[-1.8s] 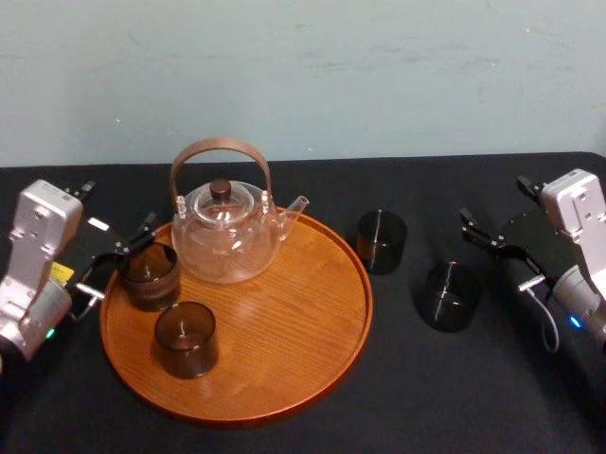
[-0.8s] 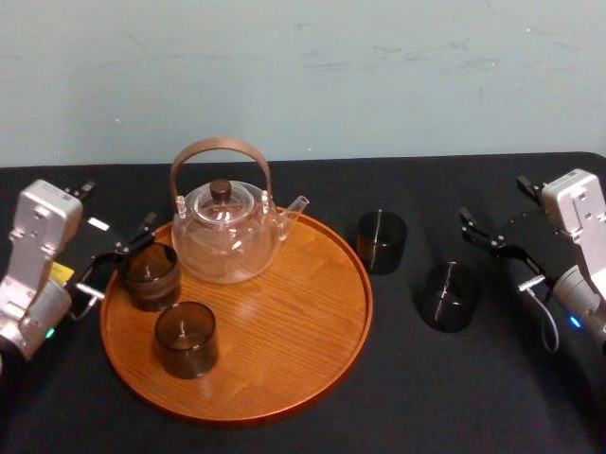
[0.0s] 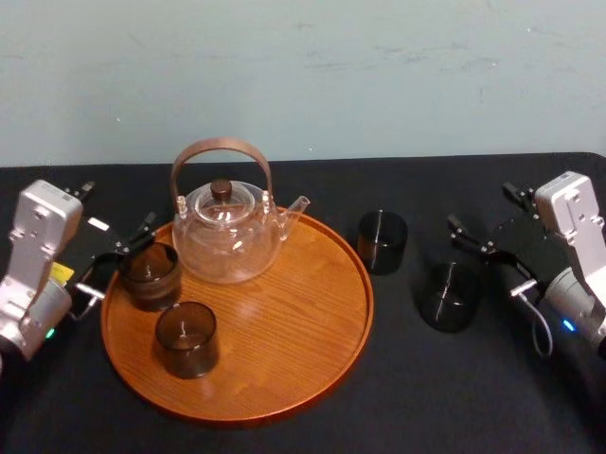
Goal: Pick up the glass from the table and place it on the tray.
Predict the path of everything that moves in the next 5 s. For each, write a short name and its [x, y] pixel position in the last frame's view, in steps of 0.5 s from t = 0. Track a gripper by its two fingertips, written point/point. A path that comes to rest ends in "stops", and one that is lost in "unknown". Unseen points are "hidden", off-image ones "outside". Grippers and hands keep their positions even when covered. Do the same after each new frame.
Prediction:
smoky glass cup: [451, 297] [451, 297] [451, 297] [451, 297] [451, 297] [451, 297] [447, 291] [444, 286] [445, 285] [440, 279] [412, 280]
robot's right gripper: [452, 217]/[503, 188] [440, 259]/[491, 228] [442, 298]/[492, 272] [439, 307]/[488, 282] [436, 317]/[484, 294] [431, 310]/[477, 288] [419, 300]/[463, 278] [414, 299]/[457, 277] [416, 298]/[456, 278] [413, 294]/[452, 272] [383, 296]/[422, 268]

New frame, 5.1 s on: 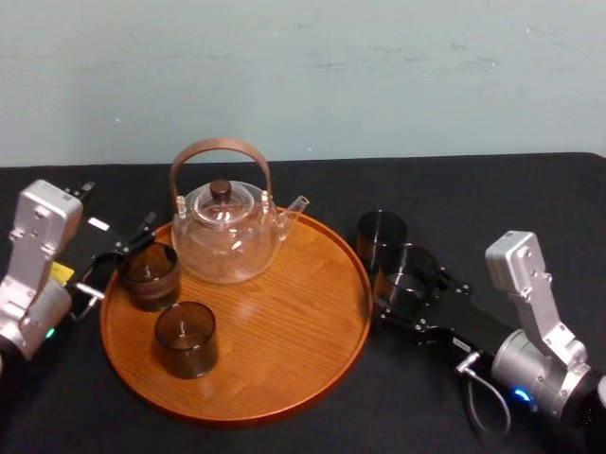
smoky glass cup: [405, 280] [358, 285] [316, 296] [300, 304] [292, 312] [283, 319] [276, 327] [269, 334] [265, 340] stops
robot's right gripper: [375, 297]/[414, 269] [327, 305]/[362, 273] [288, 319]/[321, 283] [273, 327]/[305, 290] [267, 335]/[299, 297] [258, 344]/[289, 305] [249, 352]/[279, 311] [243, 362]/[272, 320] [243, 364]/[272, 323] [243, 364]/[275, 318] [248, 360]/[281, 311]

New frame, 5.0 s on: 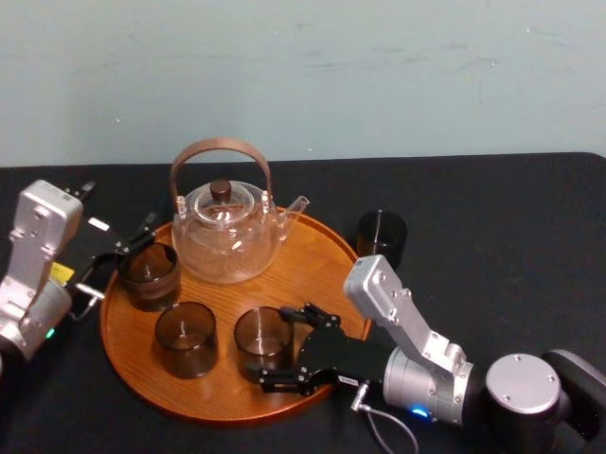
robot's right gripper: [248, 360]/[281, 311] [262, 332]/[298, 280] [281, 307]/[322, 259] [334, 273]/[381, 237] [435, 272]/[484, 245] [437, 264]/[485, 241] [405, 265]/[451, 237] [399, 258]/[444, 230] [397, 244]/[440, 219] [390, 235]/[432, 211] [377, 233]/[418, 208]

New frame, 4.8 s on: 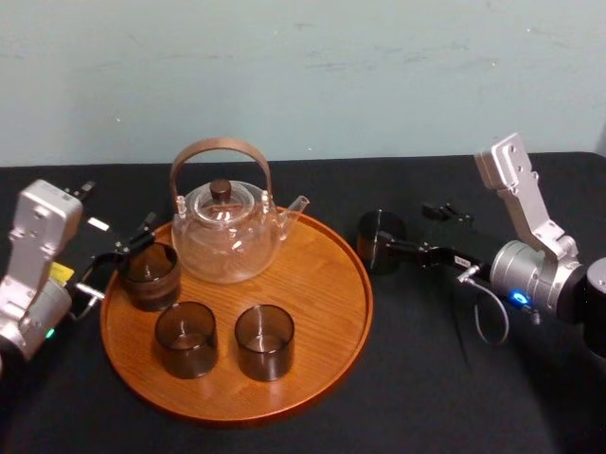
smoky glass cup: [382, 242] [382, 242] [382, 242] [382, 242] [382, 242] [382, 242] [382, 242] [382, 241] [382, 240] [372, 239] [348, 240]
robot's right gripper: [382, 233]/[423, 208] [374, 233]/[414, 207] [371, 235]/[411, 209] [367, 237]/[406, 212] [365, 239]/[403, 215] [363, 240]/[401, 215] [360, 243]/[398, 218] [362, 241]/[396, 218] [363, 241]/[397, 218] [359, 235]/[394, 210] [328, 241]/[361, 211]

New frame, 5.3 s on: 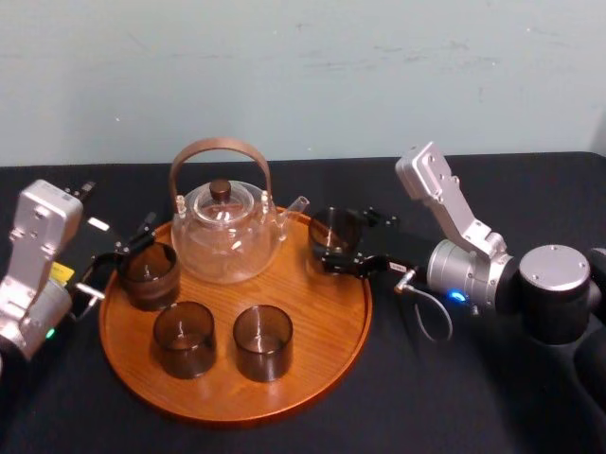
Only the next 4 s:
smoky glass cup: [334, 240] [319, 249] [317, 254] stops
robot's right gripper: [314, 245]/[345, 215] [299, 254]/[329, 223] [299, 258]/[330, 228] [298, 259]/[332, 226] [310, 249]/[345, 214] [340, 233]/[379, 197] [426, 214]/[472, 188] [473, 208]/[524, 189] [470, 208]/[520, 188]

